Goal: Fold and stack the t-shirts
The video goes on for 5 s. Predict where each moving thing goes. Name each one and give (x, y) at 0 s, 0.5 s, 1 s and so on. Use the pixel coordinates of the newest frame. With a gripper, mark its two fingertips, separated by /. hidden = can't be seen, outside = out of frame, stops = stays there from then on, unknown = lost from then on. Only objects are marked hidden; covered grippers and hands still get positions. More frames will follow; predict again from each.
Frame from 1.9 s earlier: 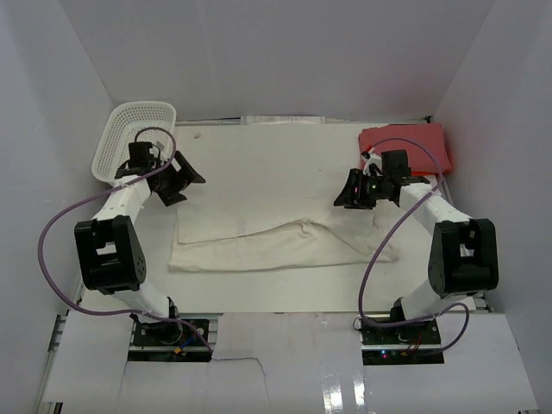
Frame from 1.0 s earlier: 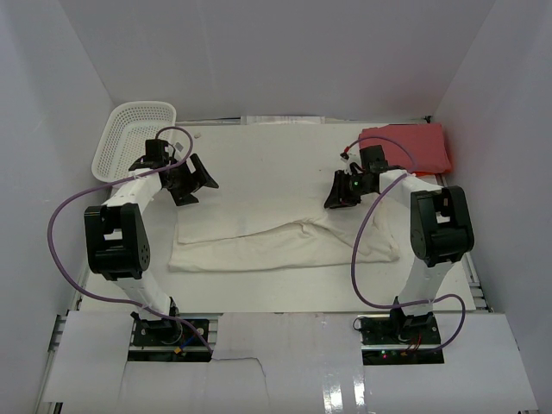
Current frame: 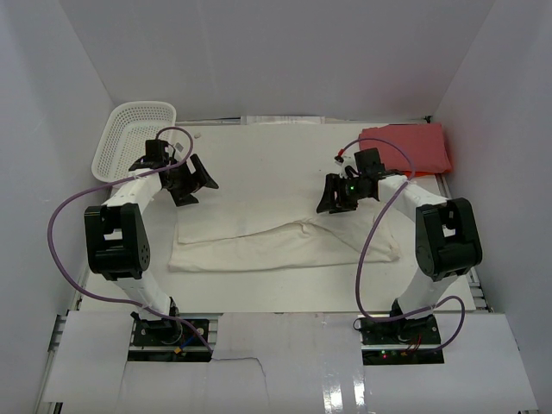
white t-shirt: (284, 233) (284, 233) (284, 233) (284, 233) (284, 233) (284, 233) (284, 233) (284, 233) (282, 231) (278, 226) (274, 221)
robot's left gripper: (199, 200)/(217, 187) (199, 201)/(217, 187) (199, 202)/(218, 189) (199, 202)/(218, 189) (199, 202)/(218, 189) (199, 202)/(218, 189) (199, 202)/(218, 189) (206, 211)/(217, 206) (195, 213)/(195, 213) (191, 219)/(191, 219) (202, 249)/(202, 249)
robot's right gripper: (317, 210)/(329, 211) (319, 212)/(330, 212) (325, 210)/(336, 210) (324, 212)/(330, 212) (324, 215)/(324, 215) (319, 246)/(319, 246) (319, 242)/(326, 241) (343, 237)/(343, 237) (347, 243)/(347, 243) (339, 224)/(339, 224) (330, 194)/(330, 194)

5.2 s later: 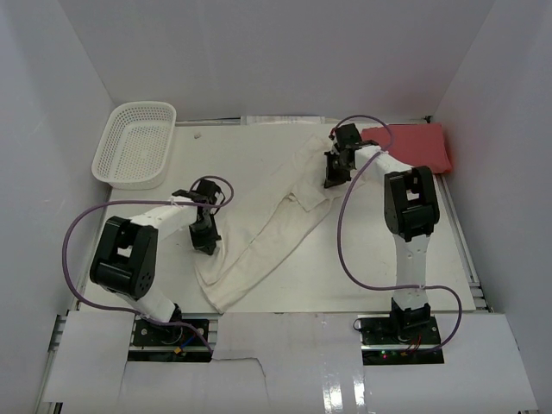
white t-shirt: (273, 219) (295, 226) (298, 229) (296, 230) (296, 230) (296, 230) (296, 230) (295, 227) (289, 217) (283, 208) (279, 204)
robot's left gripper: (212, 256)/(212, 256) (264, 300)/(264, 300) (269, 312)/(269, 312) (265, 233)/(265, 232) (266, 167)/(266, 167) (285, 160)/(285, 160) (293, 165)/(293, 165) (292, 159)/(292, 159) (271, 148)/(271, 148) (265, 140)/(265, 140) (263, 138)/(269, 136)
robot's right gripper: (326, 186)/(326, 186) (317, 163)/(317, 163) (315, 158)/(316, 158) (316, 139)/(317, 139) (318, 185)/(319, 185) (311, 244)/(312, 244) (302, 276)/(303, 276) (301, 290)/(302, 290) (290, 272)/(292, 271) (289, 260)/(291, 259) (296, 244)/(298, 243)

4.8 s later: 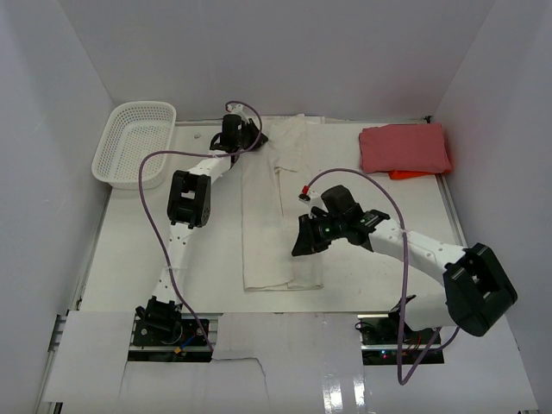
robot's left gripper: (265, 139)/(266, 139) (244, 135)/(260, 127) (232, 231)/(254, 227) (229, 285)/(245, 278) (230, 286)/(246, 276) (238, 278)/(251, 270) (241, 279)/(252, 273) (249, 283)/(249, 283) (249, 287)/(249, 287) (245, 286)/(245, 286) (248, 268)/(248, 268)
robot's right gripper: (292, 253)/(294, 252) (303, 243)/(306, 241) (316, 264)/(322, 263) (318, 282)/(330, 282) (316, 283)/(327, 285) (319, 282)/(320, 282) (319, 282)/(319, 282) (319, 282)/(319, 282) (320, 287)/(320, 287) (321, 282)/(321, 282) (316, 264)/(316, 264)

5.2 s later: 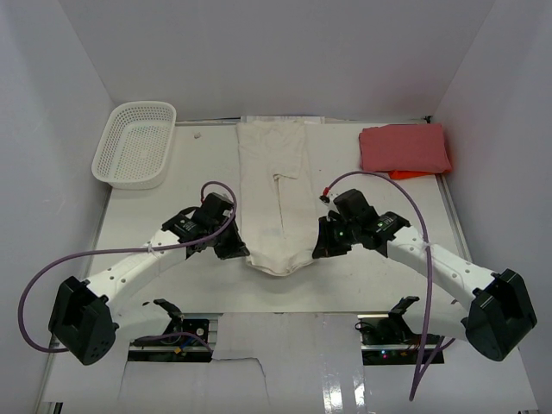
white t-shirt: (277, 199) (276, 185) (274, 181) (271, 176) stops
robot's left gripper: (248, 253)/(248, 253) (234, 211)/(234, 211) (247, 179)/(247, 179) (237, 175)/(237, 175) (238, 169)/(238, 169) (238, 169)/(238, 169) (239, 168)/(240, 168) (222, 153)/(236, 143) (228, 215)/(242, 207) (224, 225)/(240, 215) (227, 223)/(243, 214)
robot's right gripper: (314, 255)/(314, 255) (308, 212)/(308, 212) (309, 194)/(309, 194) (302, 180)/(302, 180) (302, 177)/(302, 177) (304, 176)/(304, 176) (302, 171)/(304, 171) (303, 167)/(309, 167) (288, 192)/(294, 192) (298, 221)/(308, 222) (298, 224)/(309, 227)

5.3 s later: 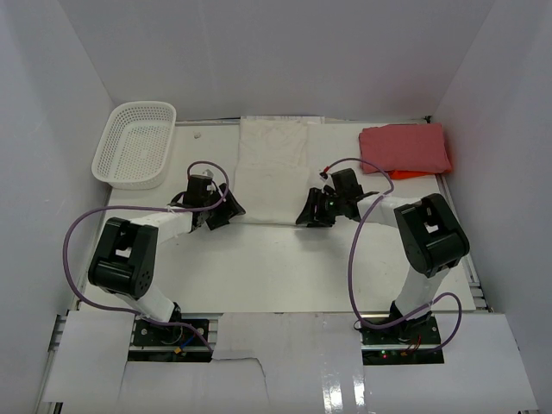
white t-shirt: (271, 173) (271, 173) (271, 173) (275, 182) (281, 219) (283, 226) (283, 218) (282, 209) (281, 201) (280, 197) (281, 193)
robot's left gripper: (228, 221)/(244, 212) (229, 220)/(243, 211) (235, 220)/(237, 219) (242, 227)/(242, 226) (246, 276)/(247, 276) (247, 272)/(247, 272) (246, 248)/(247, 247) (245, 226)/(246, 226) (241, 196)/(242, 196) (243, 180)/(243, 179) (248, 162)/(248, 162)
robot's right gripper: (297, 222)/(307, 224) (302, 223)/(302, 223) (302, 223)/(302, 223) (307, 229)/(307, 229) (321, 274)/(321, 274) (323, 280)/(323, 280) (320, 254)/(320, 254) (320, 234)/(320, 234) (317, 214)/(317, 214) (316, 200)/(316, 200) (319, 185)/(319, 185)

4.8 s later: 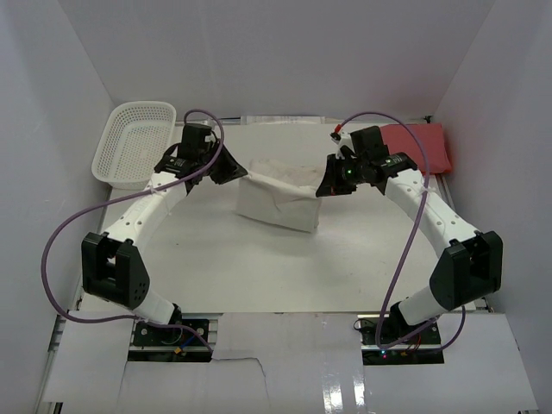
white t-shirt: (279, 195) (281, 192) (282, 190) (286, 187) (288, 182) stops
robot's left gripper: (245, 172)/(245, 172) (250, 159)/(250, 158) (254, 155)/(255, 155) (259, 153)/(259, 153) (260, 150)/(260, 149) (243, 141)/(260, 130) (268, 133)/(268, 133) (267, 151)/(267, 151) (260, 130)/(260, 130) (278, 178)/(278, 178) (277, 180)/(277, 180)
robot's right gripper: (318, 194)/(318, 194) (318, 181)/(318, 181) (321, 174)/(321, 174) (323, 165)/(323, 165) (326, 156)/(326, 156) (325, 145)/(334, 147) (312, 148)/(312, 148) (314, 158)/(314, 158) (311, 148)/(311, 148) (290, 191)/(290, 191) (292, 194)/(292, 194)

